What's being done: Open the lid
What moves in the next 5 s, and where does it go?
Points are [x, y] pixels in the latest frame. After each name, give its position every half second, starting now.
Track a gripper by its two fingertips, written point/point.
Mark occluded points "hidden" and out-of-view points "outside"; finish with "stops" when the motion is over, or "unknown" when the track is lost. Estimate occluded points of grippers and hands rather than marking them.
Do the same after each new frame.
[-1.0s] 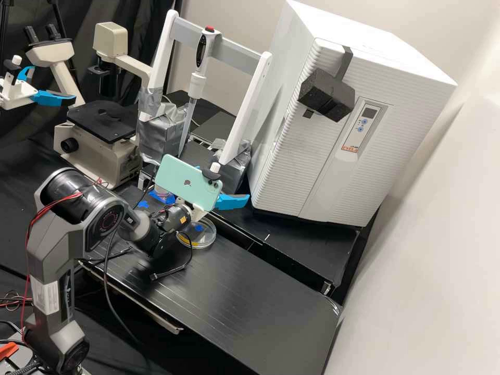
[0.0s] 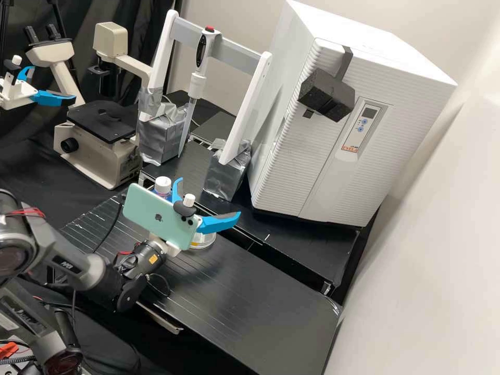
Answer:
clear petri dish lid with blue tape: [196, 231] [196, 231] [196, 231] [196, 231] [196, 231] [195, 230] [195, 227] [203, 229] [222, 241] [234, 250] [238, 254]
robot's right gripper: [243, 219]/[203, 192] [234, 233]/[194, 207] [232, 238]/[192, 213] [228, 238]/[197, 218] [229, 239]/[202, 222] [227, 237]/[199, 219] [226, 236]/[199, 219] [229, 229]/[201, 210] [252, 257]/[227, 232] [268, 268]/[244, 241] [276, 276]/[252, 249]

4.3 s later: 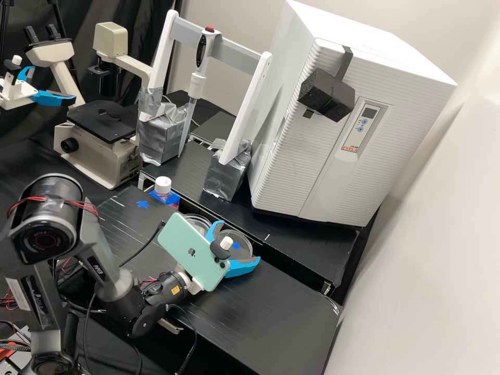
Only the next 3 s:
clear petri dish lid with blue tape: [233, 248] [236, 252] [240, 257] [242, 261] [240, 262] stops
robot's right gripper: [264, 265]/[240, 239] [272, 273]/[249, 246] [275, 279]/[253, 251] [273, 279]/[251, 251] [274, 286]/[242, 247] [272, 273]/[239, 232] [239, 214]/[198, 178]

